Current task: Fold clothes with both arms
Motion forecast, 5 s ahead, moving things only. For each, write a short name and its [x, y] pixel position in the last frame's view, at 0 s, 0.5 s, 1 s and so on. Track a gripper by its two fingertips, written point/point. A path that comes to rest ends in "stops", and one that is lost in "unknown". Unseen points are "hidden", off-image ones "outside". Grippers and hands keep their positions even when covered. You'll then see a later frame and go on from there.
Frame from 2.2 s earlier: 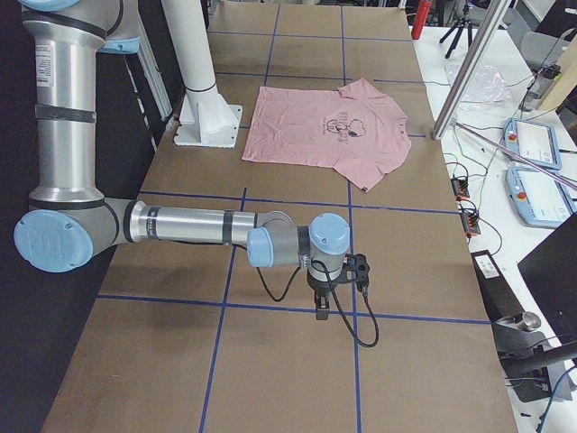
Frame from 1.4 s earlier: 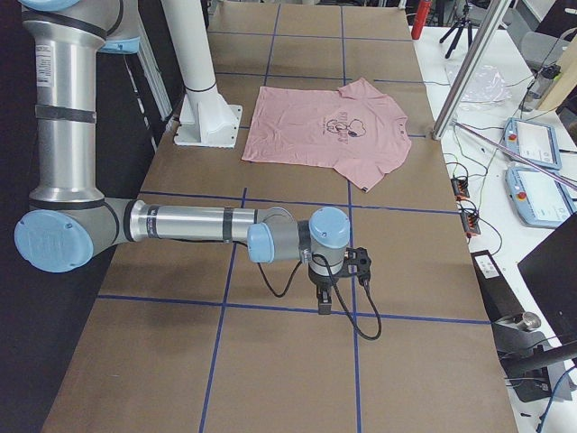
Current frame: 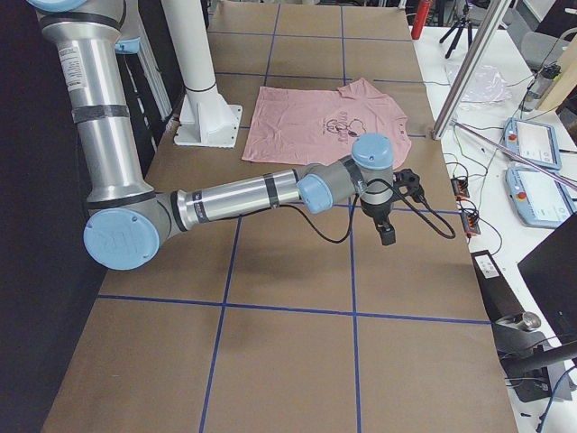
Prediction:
robot's left gripper: outside outside [373, 5]/[364, 12] [370, 14]/[362, 19] stops
robot's right gripper: [374, 216]/[387, 241] [393, 187]/[403, 212] [399, 159]/[402, 181] [383, 163]/[383, 178] [374, 178]/[375, 190] [369, 183]/[370, 194] [368, 184]/[368, 194] [366, 183]/[366, 194] [366, 185]/[366, 190] [369, 180]/[369, 180] [374, 152]/[374, 152]

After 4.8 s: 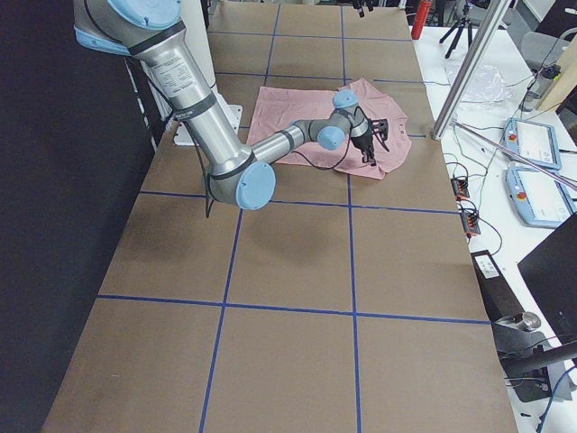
robot's left gripper: [371, 14]/[362, 19] [371, 14]/[362, 19] [370, 14]/[362, 19] [369, 18]/[361, 23] [367, 40]/[363, 45] [370, 59]/[369, 65] [368, 72]/[367, 78] [364, 76]/[364, 81] [363, 79]/[362, 83] [362, 81]/[362, 81] [363, 77]/[363, 77]
robot's right gripper: [374, 165]/[374, 165] [372, 142]/[372, 142] [369, 141]/[369, 142] [374, 131]/[373, 141] [390, 136]/[393, 152] [393, 156]/[399, 176] [392, 159]/[399, 178] stops

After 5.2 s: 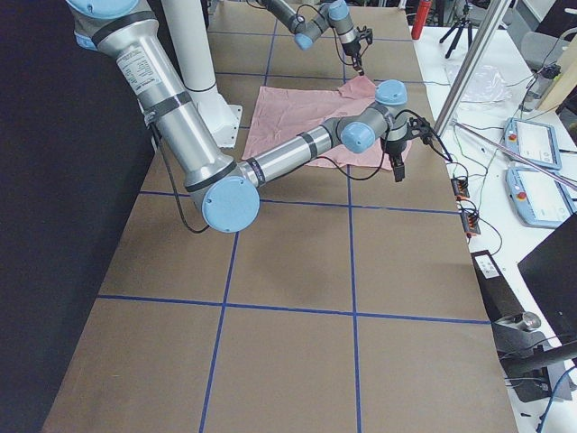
robot's left gripper: [362, 77]/[362, 77] [361, 96]/[362, 96] [363, 100]/[364, 103] [354, 84]/[353, 95] [334, 65]/[332, 73] [303, 73]/[301, 81] [279, 82]/[278, 91] [269, 87]/[268, 93] [267, 88]/[266, 93] stops
robot's right gripper: [392, 161]/[398, 181] [392, 161]/[398, 181] [391, 160]/[397, 180] [380, 146]/[384, 166] [330, 127]/[327, 146] [278, 128]/[272, 143] [261, 131]/[255, 146] stops

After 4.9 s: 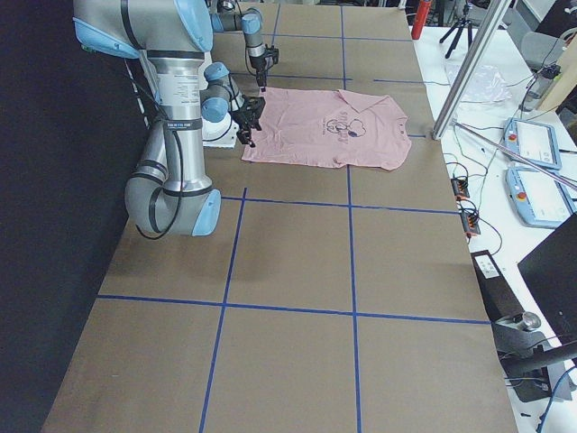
robot's left gripper: [265, 88]/[264, 93] [263, 89]/[262, 94] [263, 89]/[262, 94] [262, 92]/[262, 92] [262, 92]/[262, 92] [262, 93]/[262, 93] [262, 93]/[262, 93] [262, 93]/[262, 93] [262, 93]/[262, 93] [256, 75]/[256, 75] [267, 48]/[267, 48]
robot's right gripper: [260, 132]/[254, 147] [260, 132]/[255, 147] [260, 132]/[254, 147] [260, 134]/[254, 149] [253, 141]/[248, 153] [248, 152]/[244, 160] [247, 154]/[244, 161] [247, 158]/[246, 160] [248, 158]/[248, 158] [250, 135]/[250, 136] [250, 113]/[249, 113]

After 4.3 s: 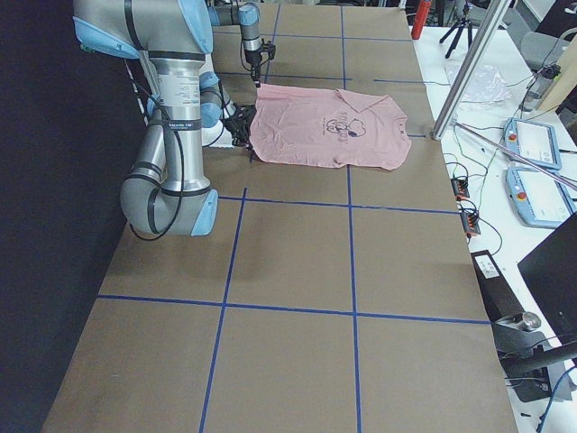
pink T-shirt: [328, 127] [332, 128] [336, 128] [340, 128] [342, 129] stops
robot's left gripper: [260, 89]/[259, 89] [258, 56]/[258, 57] [287, 51]/[287, 51] [331, 60]/[331, 60] [352, 75]/[352, 75] [359, 83]/[359, 84] [361, 89]/[361, 89] [362, 84]/[360, 91] [350, 71]/[346, 81] [325, 79]/[323, 85] [312, 89]/[310, 94]
robot's right gripper: [251, 150]/[251, 150] [247, 120]/[247, 121] [267, 112]/[267, 112] [328, 127]/[327, 128] [370, 147]/[370, 148] [377, 156]/[377, 157] [378, 163]/[378, 163] [378, 160]/[377, 166] [380, 155]/[382, 171] [380, 158]/[383, 175] [379, 160]/[382, 177]

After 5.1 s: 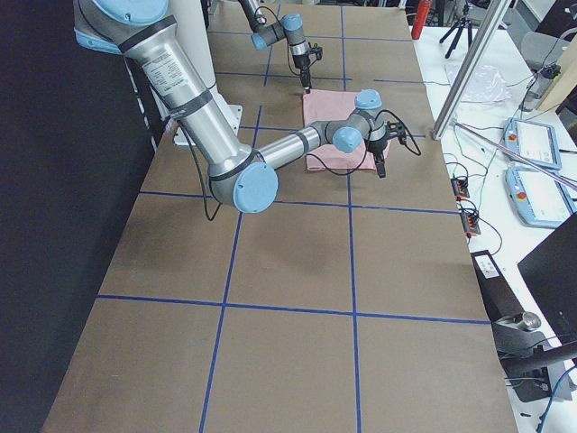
pink T-shirt: [344, 130] [344, 129] [344, 128] [350, 122] [361, 112] [366, 107] stops
robot's left gripper: [311, 90]/[309, 95] [306, 94]/[305, 97] [306, 95]/[306, 95] [333, 81]/[333, 81] [375, 72]/[375, 72] [389, 66]/[389, 68] [386, 65]/[382, 75] stops
robot's right gripper: [379, 160]/[382, 177] [379, 161]/[382, 177] [379, 162]/[382, 178] [379, 162]/[382, 179] [379, 162]/[382, 179] [378, 157]/[380, 173] [376, 133]/[373, 149] [371, 125]/[368, 135] [367, 131]/[366, 139] stops

